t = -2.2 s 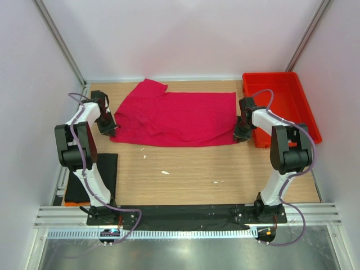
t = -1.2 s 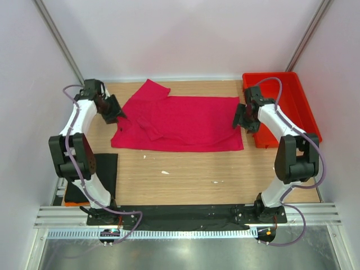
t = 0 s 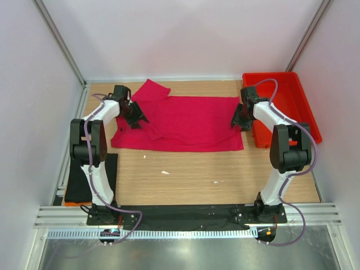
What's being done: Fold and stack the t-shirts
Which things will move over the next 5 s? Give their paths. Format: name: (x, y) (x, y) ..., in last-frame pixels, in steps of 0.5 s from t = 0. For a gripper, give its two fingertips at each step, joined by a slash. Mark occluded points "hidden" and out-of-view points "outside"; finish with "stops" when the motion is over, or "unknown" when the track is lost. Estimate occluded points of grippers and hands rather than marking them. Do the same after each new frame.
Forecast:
robot's left gripper: (142, 127)/(148, 122) (143, 128)/(147, 124) (145, 127)/(145, 126) (143, 116)/(143, 116) (143, 113)/(143, 113) (143, 113)/(143, 113) (142, 117)/(142, 117) (141, 116)/(141, 116) (140, 116)/(140, 116) stops
robot's right gripper: (233, 128)/(240, 131) (233, 126)/(241, 129) (233, 126)/(241, 129) (231, 124)/(240, 128) (233, 127)/(239, 130) (236, 130)/(237, 131) (240, 134)/(240, 134) (241, 133)/(241, 133) (240, 131)/(241, 131) (240, 130)/(240, 130) (238, 127)/(240, 127)

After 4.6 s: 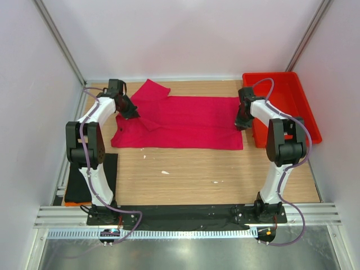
robot's left gripper: (139, 116)/(139, 116) (138, 117)/(138, 117) (123, 119)/(128, 116) (117, 136)/(124, 132) (115, 140)/(120, 138) (115, 145)/(120, 143) (117, 146)/(117, 146) (114, 145)/(119, 143) (114, 140)/(120, 138) (118, 143)/(118, 143) (116, 144)/(116, 144)
robot's right gripper: (240, 130)/(240, 130) (237, 126)/(241, 128) (235, 128)/(244, 131) (232, 139)/(241, 141) (232, 143)/(241, 145) (233, 143)/(242, 146) stops

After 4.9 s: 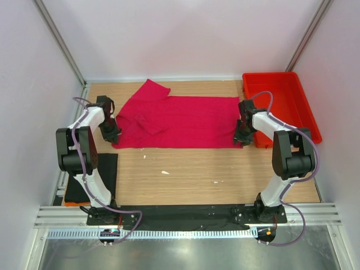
robot's left gripper: (116, 144)/(116, 144) (116, 143)/(116, 143) (114, 145)/(114, 145) (111, 146)/(111, 146) (111, 134)/(118, 129) (140, 138)/(143, 136) (144, 130)/(146, 129) (138, 129)/(143, 127) (143, 123)/(148, 119) (150, 133)/(154, 129) (150, 132)/(152, 130)
robot's right gripper: (236, 145)/(241, 146) (236, 145)/(241, 146) (240, 146)/(240, 146) (241, 152)/(241, 152) (236, 138)/(247, 141) (230, 136)/(239, 139) (231, 137)/(240, 140) (230, 137)/(241, 140) (226, 134)/(239, 137) (227, 138)/(240, 142) (227, 139)/(240, 142)

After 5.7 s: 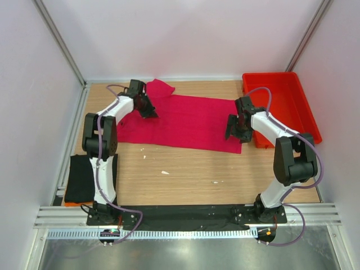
robot's left gripper: (158, 116)/(158, 116) (161, 113)/(169, 112) (128, 112)/(133, 109) (129, 142)/(133, 139) (127, 130)/(131, 127) (131, 125)/(134, 121) (133, 125)/(135, 122) (127, 130)/(130, 127) (120, 139)/(123, 136) (115, 113)/(120, 109) (121, 106)/(127, 104)
robot's right gripper: (227, 139)/(240, 142) (225, 140)/(238, 143) (198, 122)/(208, 124) (160, 111)/(171, 110) (157, 117)/(164, 116) (159, 116)/(159, 116) (167, 117)/(167, 117) (170, 116)/(175, 115) (200, 119)/(212, 119) (221, 115)/(234, 118) (228, 106)/(240, 109)

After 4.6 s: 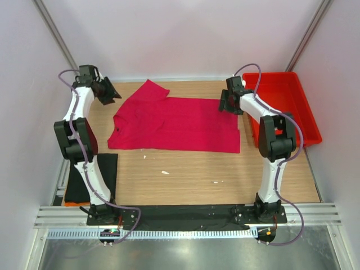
pink-red t-shirt: (174, 120) (174, 120) (174, 120) (174, 120) (169, 120) (165, 119) stops
robot's left gripper: (116, 101)/(121, 98) (121, 105)/(127, 103) (124, 107)/(129, 105) (122, 106)/(122, 106) (112, 106)/(120, 104) (114, 97)/(122, 95) stops
robot's right gripper: (223, 111)/(235, 113) (228, 104)/(240, 106) (227, 106)/(238, 107) (226, 102)/(235, 104) (225, 99)/(235, 101) (223, 100)/(234, 103) (221, 96)/(229, 98) (221, 95)/(225, 96) stops

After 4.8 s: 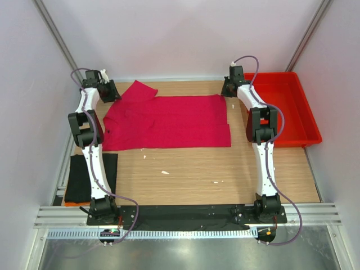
robot's left gripper: (116, 100)/(121, 98) (118, 100)/(122, 99) (122, 99)/(122, 99) (126, 96)/(126, 96) (123, 91)/(123, 91) (121, 94)/(121, 94) (120, 93)/(122, 91) (118, 94)/(123, 91) (123, 95)/(127, 93) (127, 94)/(127, 94) (123, 83)/(123, 83)
robot's right gripper: (222, 95)/(222, 95) (222, 95)/(222, 95) (226, 94)/(226, 94) (226, 93)/(226, 93) (227, 93)/(227, 93) (232, 98)/(232, 98) (233, 96)/(233, 96) (232, 94)/(232, 94) stops

